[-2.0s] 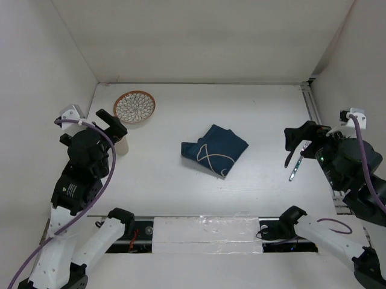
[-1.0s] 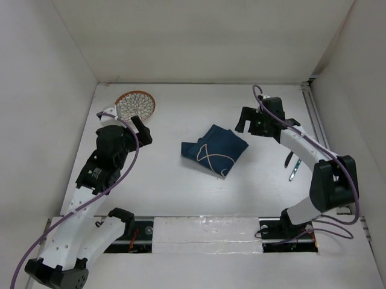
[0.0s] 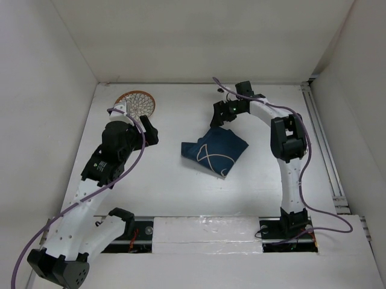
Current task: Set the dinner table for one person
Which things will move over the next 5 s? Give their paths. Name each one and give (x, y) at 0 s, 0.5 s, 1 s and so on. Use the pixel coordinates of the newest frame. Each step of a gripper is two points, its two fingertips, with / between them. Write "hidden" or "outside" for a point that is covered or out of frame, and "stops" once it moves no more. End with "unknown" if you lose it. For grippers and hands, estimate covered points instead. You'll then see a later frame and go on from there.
blue cloth placemat: (215, 151) (215, 148) (216, 128) (223, 86) (224, 113) (225, 135) (225, 135) (228, 133) (240, 128) (244, 129) (244, 129)
robot's left gripper: (134, 135)/(156, 130) (135, 135)/(157, 130) (135, 135)/(157, 130) (134, 135)/(157, 130) (135, 135)/(157, 130) (135, 135)/(158, 131) (135, 135)/(158, 130) (135, 135)/(158, 130) (135, 135)/(158, 130) (144, 136)/(165, 131) (199, 137)/(218, 131)
robot's right gripper: (211, 126)/(219, 121) (212, 133)/(214, 131) (216, 97)/(216, 97) (222, 87)/(222, 87) (192, 159)/(208, 151) (199, 145)/(218, 140) (220, 147)/(227, 145) (235, 134)/(235, 134) (265, 137)/(270, 143) (282, 133)/(290, 145) (257, 125)/(275, 134)

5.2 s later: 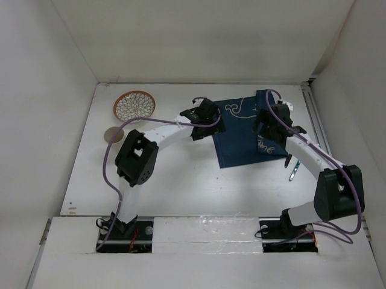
blue cloth placemat: (244, 129) (244, 129) (242, 129) (227, 128) (210, 130) (211, 131) (215, 130) (222, 129) (220, 125) stops
robot's left gripper: (203, 137)/(222, 131) (210, 137)/(221, 134) (215, 134)/(216, 134) (185, 131)/(185, 131) (175, 135)/(176, 135) (174, 137)/(175, 136) (174, 136)/(174, 136) (173, 136)/(173, 135) (175, 115)/(176, 115) (173, 114)/(191, 106) (181, 122)/(198, 114)
robot's right gripper: (254, 129)/(272, 136) (254, 129)/(272, 136) (253, 131)/(270, 138) (246, 135)/(263, 141) (207, 141)/(225, 139) (217, 146)/(225, 145) (226, 146)/(226, 146) (268, 139)/(279, 146) (244, 130)/(257, 135) (243, 121)/(257, 125) (246, 122)/(259, 125)

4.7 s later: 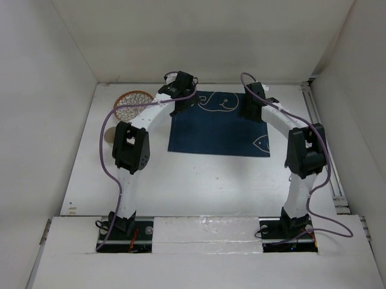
blue cloth placemat: (219, 124) (219, 124) (215, 129) stops
robot's left gripper: (178, 112)/(196, 103) (180, 124)/(196, 116) (173, 132)/(190, 124) (171, 132)/(188, 124) (171, 133)/(187, 124) (170, 133)/(187, 125) (170, 134)/(187, 126) (160, 91)/(177, 79) (95, 101)/(109, 85) (111, 127)/(125, 115) (123, 119)/(124, 118)
robot's right gripper: (243, 117)/(256, 120) (243, 124)/(257, 126) (239, 128)/(252, 129) (238, 130)/(252, 131) (240, 129)/(253, 130) (240, 129)/(253, 130) (240, 127)/(253, 128) (236, 107)/(251, 109) (218, 122)/(232, 121) (211, 131)/(225, 129) (210, 131)/(223, 129)

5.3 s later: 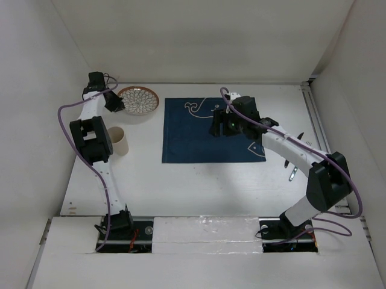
patterned plate with brown rim: (138, 101) (161, 88) (206, 93) (220, 118) (218, 121) (217, 125) stops
beige cup: (116, 140) (116, 140) (116, 140) (116, 140) (116, 140) (116, 140) (116, 140) (116, 140) (118, 141) (146, 127) (179, 112)
robot's left gripper: (124, 108)/(125, 107) (140, 86)/(141, 86) (194, 98)/(194, 98) (200, 120)/(201, 120) (201, 122)/(202, 121) (192, 123)/(206, 114) (144, 97)/(161, 81) (104, 146)/(116, 126) (106, 152)/(112, 141) (128, 127)/(129, 126) (170, 116)/(171, 115)
robot's right gripper: (209, 131)/(222, 129) (213, 127)/(227, 126) (230, 128)/(245, 127) (237, 132)/(251, 131) (236, 133)/(251, 131) (234, 133)/(249, 132) (223, 137)/(238, 135) (203, 140)/(217, 136) (200, 141)/(214, 137) (193, 127)/(208, 122) (193, 104)/(210, 102)

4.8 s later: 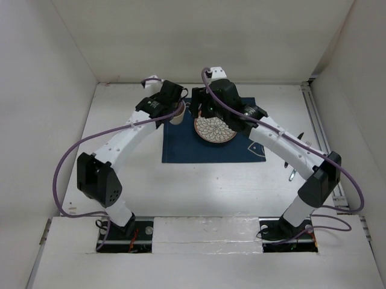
beige cup: (176, 111) (185, 113) (186, 113) (196, 105) (225, 86) (243, 90) (245, 96) stops
robot's left gripper: (164, 112)/(165, 112) (175, 114)/(176, 113) (176, 114)/(179, 113) (159, 106)/(177, 97) (128, 120)/(151, 108) (130, 129)/(152, 118) (131, 128)/(154, 118) (133, 129)/(155, 119) (128, 145)/(151, 136) (132, 144)/(155, 136) (137, 144)/(160, 138)
robot's right gripper: (190, 107)/(206, 105) (192, 108)/(208, 106) (195, 108)/(195, 108) (199, 105)/(199, 105) (242, 82)/(242, 82) (254, 87)/(254, 87) (255, 93)/(255, 93) (249, 86)/(268, 90) (280, 109)/(300, 120) (287, 142)/(303, 153) (283, 147)/(298, 157)

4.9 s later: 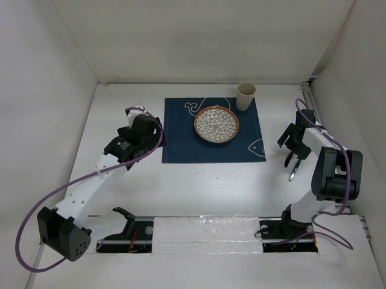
black knife: (294, 150) (293, 149) (290, 147) (281, 139) (257, 129) (248, 134) stops
fork with teal handle: (300, 161) (300, 161) (300, 161) (300, 161) (300, 161) (300, 161) (300, 161) (300, 161) (298, 161) (271, 137) (214, 130)
robot's left gripper: (137, 144)/(160, 138) (137, 145)/(160, 139) (137, 145)/(160, 139) (136, 145)/(159, 138) (136, 145)/(159, 138) (136, 145)/(159, 138) (136, 145)/(159, 138) (133, 144)/(156, 137) (134, 144)/(157, 137) (131, 144)/(154, 136) (122, 144)/(144, 133)
robot's right gripper: (283, 147)/(298, 157) (285, 149)/(294, 154) (288, 150)/(288, 150) (281, 141)/(281, 141) (257, 131)/(257, 131) (248, 138)/(249, 138) (247, 129)/(257, 132) (298, 147)/(308, 156) (299, 158)/(302, 160) (283, 138)/(284, 138) (206, 122)/(206, 122)

